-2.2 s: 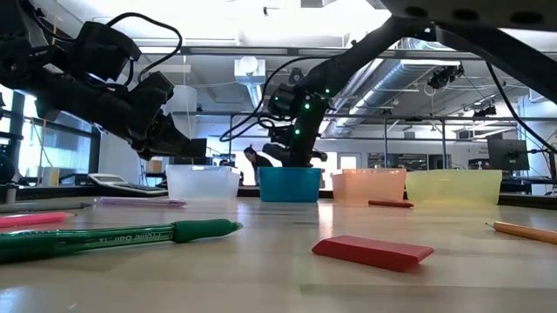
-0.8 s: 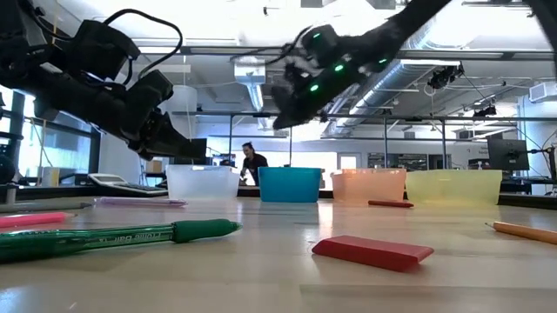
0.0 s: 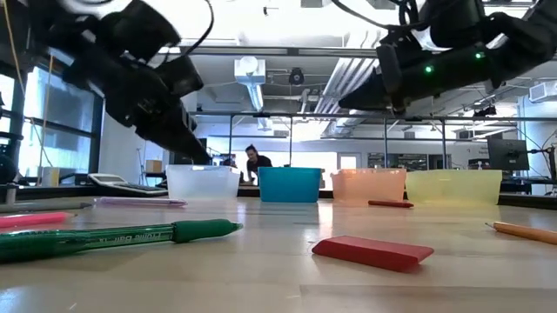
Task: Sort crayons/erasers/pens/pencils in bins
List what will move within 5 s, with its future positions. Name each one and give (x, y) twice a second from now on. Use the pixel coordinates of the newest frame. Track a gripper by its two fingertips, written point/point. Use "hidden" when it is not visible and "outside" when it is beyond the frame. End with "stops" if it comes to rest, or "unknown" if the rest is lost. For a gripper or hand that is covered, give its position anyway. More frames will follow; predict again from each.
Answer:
purple pen: (141, 202) (141, 202) (141, 202) (153, 184) (184, 139) (208, 142) (204, 172) hidden hidden hidden hidden
robot's left gripper: (207, 161)/(207, 161) (163, 168)/(162, 168) (155, 191)/(147, 192) (151, 204)/(150, 204) (198, 133)/(198, 133) (221, 134)/(222, 134) (210, 173)/(210, 173) (207, 175)/(212, 176) (218, 133)/(220, 134) (194, 118)/(194, 118) (103, 142)/(104, 141)

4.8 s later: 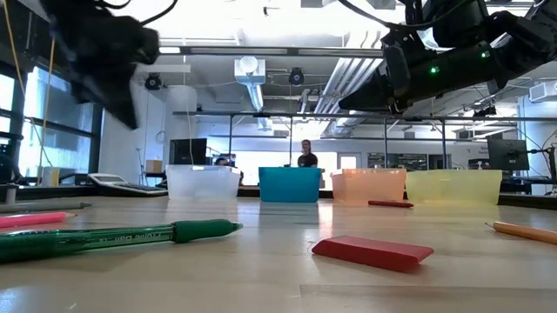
gray pen: (42, 207) (42, 207) (42, 207) (74, 189) (114, 167) (188, 130) (262, 103) (292, 125) hidden hidden hidden
robot's left gripper: (132, 129)/(132, 128) (59, 179)/(62, 181) (46, 207)/(48, 208) (52, 206)/(52, 207) (109, 172)/(110, 172) (227, 107)/(227, 107) (262, 94)/(262, 93) (295, 133)/(296, 133) (286, 172)/(286, 172) (283, 172)/(287, 171) (276, 146)/(276, 145)

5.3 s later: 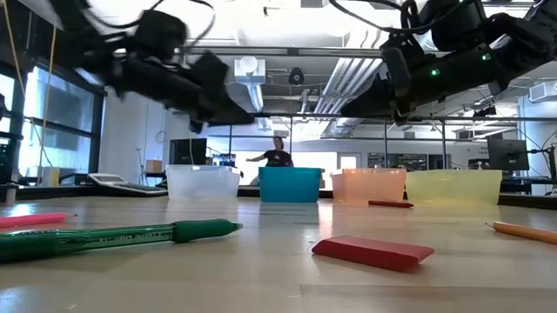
orange pencil: (527, 232) (527, 232) (527, 232) (527, 232) (527, 232) (469, 193) (411, 154) (359, 122) (357, 156) (356, 165) (357, 172)
robot's left gripper: (251, 120)/(251, 120) (207, 108)/(207, 108) (204, 109)/(204, 109) (204, 111)/(204, 111) stops
robot's right gripper: (341, 113)/(341, 113) (348, 123)/(348, 123) (425, 152)/(427, 153) (490, 204)/(529, 207) (511, 241)/(532, 241) (482, 199)/(484, 199) (375, 119)/(376, 119) (337, 110)/(338, 111) (345, 158)/(346, 158) (342, 161)/(343, 161) (343, 166)/(344, 166)

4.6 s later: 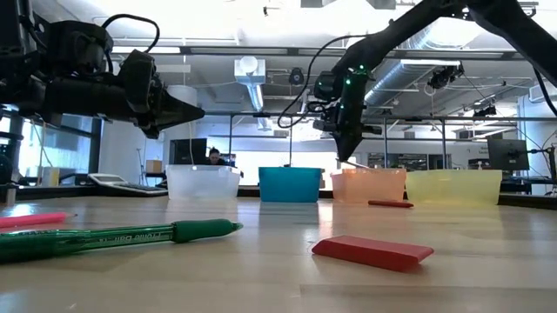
robot's left gripper: (204, 115)/(204, 115) (204, 115)/(204, 115) (204, 115)/(204, 115) (204, 115)/(204, 115) (203, 123)/(203, 123) (202, 136)/(202, 136) (216, 148)/(216, 148) (167, 172)/(167, 172) outside outside outside
robot's right gripper: (343, 161)/(344, 161) (344, 166)/(345, 166) (347, 176)/(347, 176) (343, 170)/(351, 169) (338, 142)/(339, 142) (343, 125)/(343, 125) (351, 124)/(351, 124) (351, 114)/(351, 114) (351, 114)/(351, 114) (350, 114)/(350, 114) (351, 108)/(351, 108)

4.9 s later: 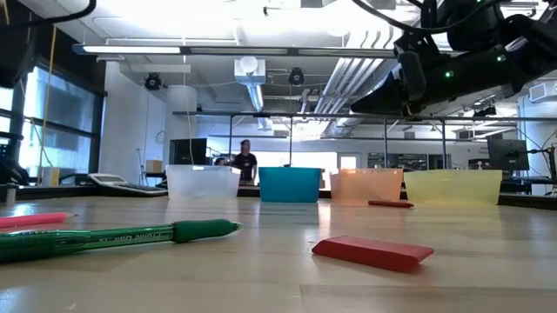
yellow eraser: hidden hidden hidden hidden hidden hidden (245, 72) (256, 64) (263, 58) (266, 57) (279, 61)
robot's left gripper: outside outside outside outside (145, 116)/(145, 114) (227, 86)/(229, 83) (246, 76)/(250, 72) (256, 69)/(259, 65) (262, 60)/(266, 56) (266, 64)/(270, 60) (249, 52)/(258, 40)
robot's right gripper: (351, 109)/(351, 109) (352, 103)/(352, 103) (352, 102)/(352, 102) (352, 101)/(352, 101) (345, 90)/(345, 90) (300, 83)/(301, 87) (263, 57)/(274, 75) (260, 44)/(271, 65) (260, 47)/(270, 65) (264, 53)/(265, 55) (266, 42)/(267, 43)

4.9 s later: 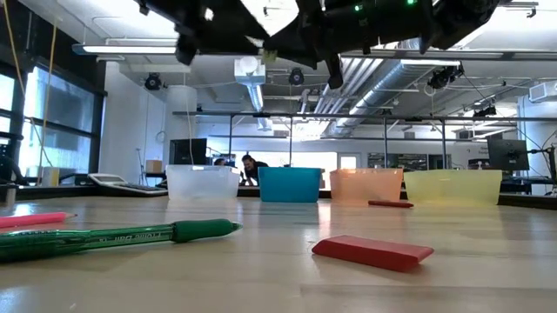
yellow eraser: (269, 54) (321, 90) (375, 130) (431, 172) hidden hidden hidden hidden hidden hidden hidden
robot's left gripper: (258, 51)/(266, 40) (217, 72)/(218, 61) (195, 89)/(194, 86) (194, 98)/(194, 98) stops
robot's right gripper: (265, 47)/(266, 48) (293, 76)/(294, 77) (394, 134)/(395, 133) (431, 169)/(432, 168) (428, 181)/(431, 180) (424, 181)/(432, 178) (401, 145)/(402, 145) (356, 148)/(357, 148) (344, 173)/(354, 173) (350, 183)/(354, 183) (354, 170)/(355, 170)

